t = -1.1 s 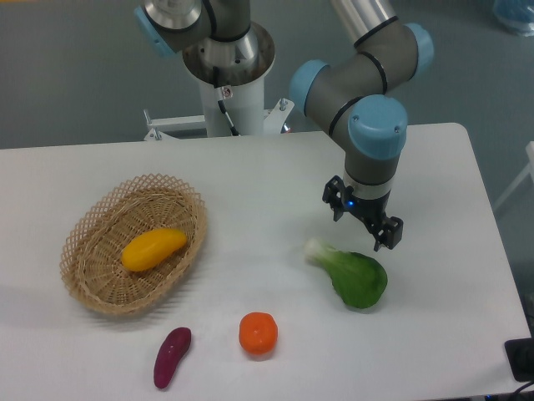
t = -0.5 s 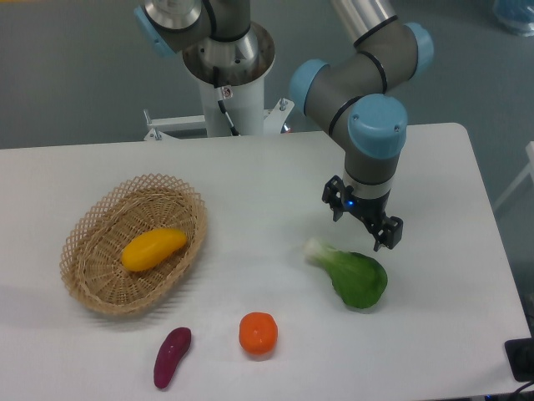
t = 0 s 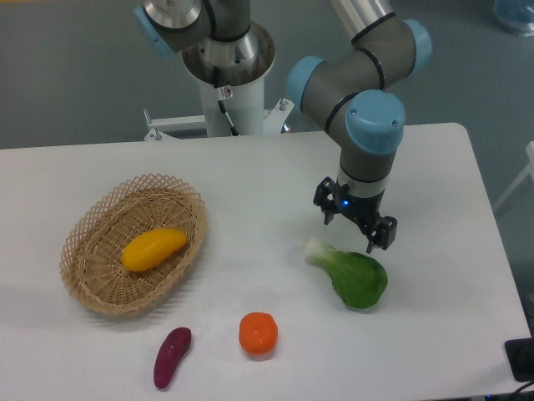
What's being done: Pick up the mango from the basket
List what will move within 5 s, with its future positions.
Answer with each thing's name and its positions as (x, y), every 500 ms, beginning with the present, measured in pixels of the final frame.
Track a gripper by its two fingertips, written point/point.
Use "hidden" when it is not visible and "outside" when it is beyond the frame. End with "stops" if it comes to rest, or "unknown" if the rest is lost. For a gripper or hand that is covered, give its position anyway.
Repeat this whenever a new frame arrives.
yellow mango: (154, 249) (154, 249) (154, 249) (154, 249) (154, 249) (154, 249) (153, 249) (150, 247) (154, 245) (194, 246) (256, 247)
gripper: (370, 248)/(331, 222) (330, 258)/(288, 235) (252, 271)/(211, 248) (193, 269)/(154, 243) (161, 258)/(126, 230) (157, 256)/(123, 229) (161, 265)/(128, 239) (145, 257)/(138, 250) (142, 253)/(138, 250) (179, 261)/(174, 257) (248, 264)/(242, 262)

